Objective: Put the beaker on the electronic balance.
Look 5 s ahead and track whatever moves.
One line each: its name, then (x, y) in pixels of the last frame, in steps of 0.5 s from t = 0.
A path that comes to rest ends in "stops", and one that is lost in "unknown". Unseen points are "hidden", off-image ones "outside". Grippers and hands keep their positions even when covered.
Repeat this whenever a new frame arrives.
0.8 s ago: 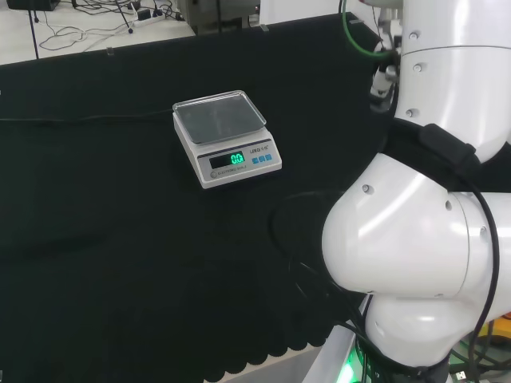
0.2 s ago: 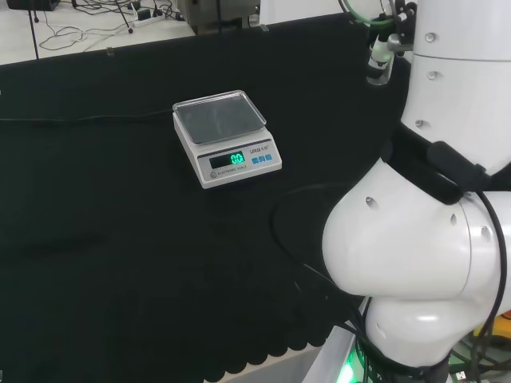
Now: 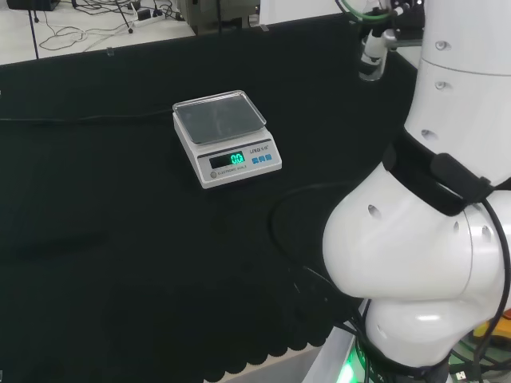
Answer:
clear glass beaker: (373, 57) (333, 62) (298, 68) (270, 74) (244, 83) (231, 95) (228, 105) (226, 113) (224, 114) stops
robot's hand: (367, 63) (324, 60) (289, 74) (264, 80) (234, 90) (220, 102) (217, 108) (220, 111) (218, 111) (213, 103) (211, 94)

